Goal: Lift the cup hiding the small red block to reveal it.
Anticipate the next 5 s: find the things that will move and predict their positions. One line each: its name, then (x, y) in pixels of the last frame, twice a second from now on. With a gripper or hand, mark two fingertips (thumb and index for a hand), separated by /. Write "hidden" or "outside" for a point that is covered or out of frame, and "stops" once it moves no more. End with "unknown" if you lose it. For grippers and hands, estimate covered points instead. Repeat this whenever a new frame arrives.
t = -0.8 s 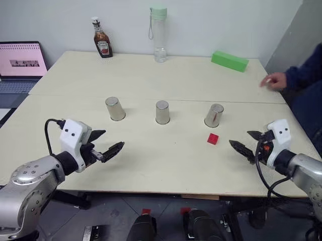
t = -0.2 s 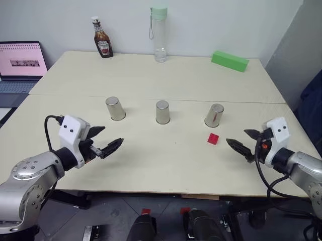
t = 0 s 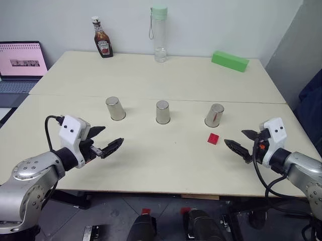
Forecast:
steel cup: (214, 115) (214, 115) (214, 115) (215, 131) (216, 127) (216, 119) (179, 111) (168, 112) stops
steel cup: (163, 112) (163, 112) (163, 112) (163, 112) (163, 112) (163, 112) (209, 114) (219, 116) stops
left gripper: (106, 127)/(124, 139) (106, 128)/(124, 139) (106, 128)/(124, 139) (105, 128)/(123, 139) (105, 127)/(123, 139) (105, 126)/(123, 138) (105, 126)/(123, 138) (106, 126)/(123, 138) (123, 126)/(140, 140) (150, 112)/(165, 123) (164, 104)/(178, 112)
right gripper: (242, 131)/(224, 140) (242, 128)/(224, 137) (242, 128)/(224, 136) (242, 128)/(224, 136) (240, 127)/(223, 135) (239, 126)/(221, 134) (239, 126)/(222, 134) (237, 125)/(220, 134) (228, 126)/(212, 137) (220, 130)/(205, 143) (228, 128)/(212, 140)
hand on the left: outside outside (253, 95)/(248, 92) (230, 128)/(213, 129) (224, 131)/(205, 131) (222, 127)/(205, 124) (186, 121)/(171, 117) (174, 122)/(160, 117) (197, 104)/(191, 99) outside outside
hand on the right: outside outside outside outside outside (161, 102)/(150, 107) (210, 108)/(201, 114) (222, 113)/(211, 121) (260, 122)/(254, 129) outside outside

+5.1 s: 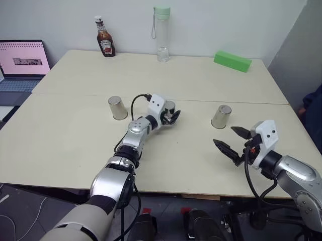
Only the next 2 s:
steel cup: (169, 113) (164, 97) (150, 111) (147, 119) (148, 118)
left gripper: (167, 102)/(180, 110) (158, 89)/(173, 95) (145, 104)/(160, 109) (143, 111)/(158, 119) (145, 112)/(161, 123)
right gripper: (230, 127)/(213, 139) (231, 124)/(213, 135) (224, 124)/(207, 136) (219, 124)/(203, 136) (219, 125)/(203, 136)

